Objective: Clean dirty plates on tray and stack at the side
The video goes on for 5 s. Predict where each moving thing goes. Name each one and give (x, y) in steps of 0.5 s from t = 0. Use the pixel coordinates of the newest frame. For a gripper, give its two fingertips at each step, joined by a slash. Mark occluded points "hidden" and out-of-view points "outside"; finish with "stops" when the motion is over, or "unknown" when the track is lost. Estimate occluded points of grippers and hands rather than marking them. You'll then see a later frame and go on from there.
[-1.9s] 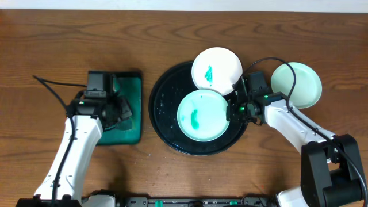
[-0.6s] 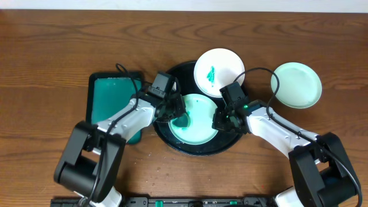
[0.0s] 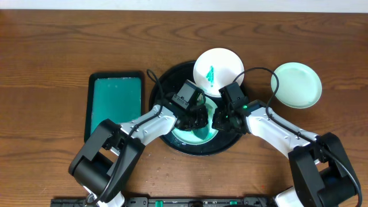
white plate: (219, 72) (219, 73) (220, 74) (219, 74) (222, 75) (225, 76) stops
green and yellow sponge: (201, 128) (198, 122) (178, 121) (174, 124) (178, 119) (192, 113) (202, 117) (192, 115) (175, 115) (160, 115) (141, 115)
robot's left gripper: (207, 124)/(208, 124) (199, 119)/(201, 119) (173, 117)/(175, 117) (169, 120)/(171, 120) (174, 117)/(176, 117) (199, 108)/(200, 108) (209, 117)/(210, 116) (186, 111)/(187, 110) (175, 113)/(177, 113) (158, 104)/(160, 104) (113, 98)/(114, 97)

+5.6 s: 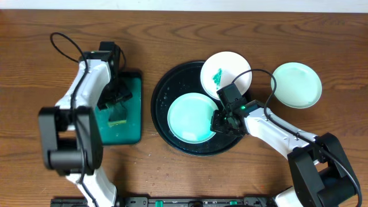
mint green plate: (193, 118) (201, 116) (209, 115) (212, 111) (210, 105) (208, 99) (213, 92) (223, 90) (225, 90) (216, 93) (212, 91)
robot's left gripper: (108, 107)/(124, 101) (111, 103)/(135, 97) (116, 105)/(140, 99) stops
robot's right gripper: (216, 128)/(216, 128) (212, 127)/(212, 127) (212, 114)/(212, 114) (239, 136)/(239, 136) (239, 106)/(239, 106) (232, 98)/(232, 98) (239, 80)/(239, 80) (234, 78)/(234, 78) (233, 79)/(233, 79) (224, 80)/(224, 80) (230, 94)/(230, 94)

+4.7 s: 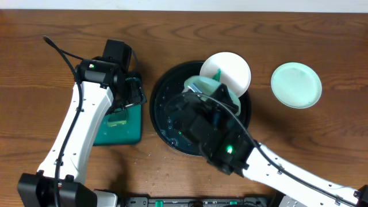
mint green plate: (212, 96) (212, 87) (252, 87) (291, 86) (300, 85) (296, 83) stops
white plate: (225, 76) (225, 76) (225, 76) (225, 76) (225, 76) (225, 76) (225, 76) (221, 76) (217, 78) (209, 108) (204, 110)
robot's left gripper: (116, 106)/(140, 100) (116, 107)/(140, 100) (116, 106)/(140, 100) (116, 105)/(140, 99) (116, 105)/(140, 99) (116, 105)/(140, 99) (116, 105)/(140, 99) (116, 105)/(140, 99) (116, 105)/(140, 99) (118, 103)/(138, 98) (122, 104)/(130, 103)
robot's right gripper: (224, 86)/(224, 86) (241, 86)/(241, 86) (328, 104)/(328, 104) (326, 107)/(326, 107) (314, 96)/(316, 102) (278, 73)/(288, 82) (248, 67)/(260, 71) (237, 70)/(240, 71) (237, 77)/(237, 77) (233, 99)/(233, 99) (227, 106)/(227, 106)

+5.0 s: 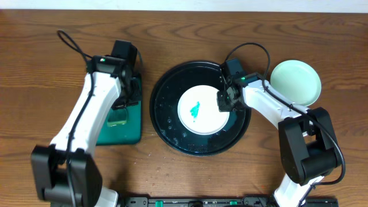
green and yellow sponge: (117, 116) (117, 116) hidden hidden hidden (120, 111) (124, 122) (134, 122) (173, 125) (196, 117) (210, 109)
robot's left gripper: (122, 104)/(130, 103) (112, 107)/(126, 103) (118, 113)/(122, 111) (116, 96)/(118, 96) (114, 83)/(115, 83) (120, 105)/(121, 105) (124, 119)/(125, 119) (128, 121)/(130, 121) (176, 120)/(177, 119) (199, 115)/(200, 114) (215, 108)/(216, 107)

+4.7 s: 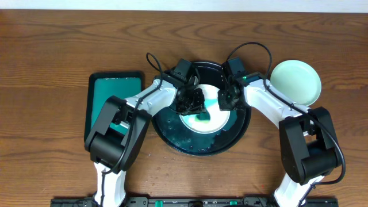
white plate: (204, 109) (204, 109) (200, 109) (198, 110) (196, 115) (199, 117) (197, 115) (194, 112) stops
green and yellow sponge: (203, 113) (214, 107) (202, 107) (183, 116) (186, 124) (203, 127) (204, 114) (187, 105) (157, 102) (118, 101) (117, 114)
round black tray: (201, 108) (201, 108) (198, 108) (196, 109) (194, 113) stops
robot's left gripper: (206, 112)/(207, 112) (217, 106)/(218, 106) (200, 108)/(201, 108) (180, 116)/(181, 116) (187, 126)/(188, 127) (211, 129)/(212, 129) (205, 115)/(206, 114) (186, 105)/(188, 105) (158, 100)/(160, 100) (115, 97)/(116, 97) (112, 111)/(120, 107)
robot's right gripper: (227, 105)/(227, 105) (227, 105)/(227, 105) (224, 108)/(224, 108) (222, 109)/(222, 109) (219, 109)/(219, 109) stops

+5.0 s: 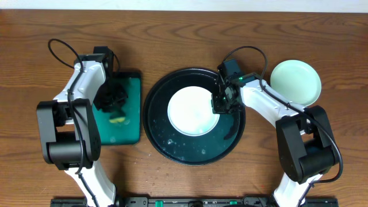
white plate: (194, 111) (194, 111) (194, 111) (194, 111) (193, 110) (191, 107) (190, 102) (196, 98) (209, 108) (213, 103) (217, 98)
robot's left gripper: (112, 111)/(120, 107) (114, 109)/(131, 102) (127, 113)/(152, 109) stops
robot's right gripper: (218, 110)/(218, 110) (218, 110)/(218, 110) (224, 109)/(224, 109) (218, 101)/(233, 102) (210, 97)/(218, 97) (211, 100)/(211, 100) (214, 97)/(214, 97) (218, 100)/(218, 100) (234, 100)/(234, 100) (241, 87)/(241, 87) (231, 82)/(231, 82)

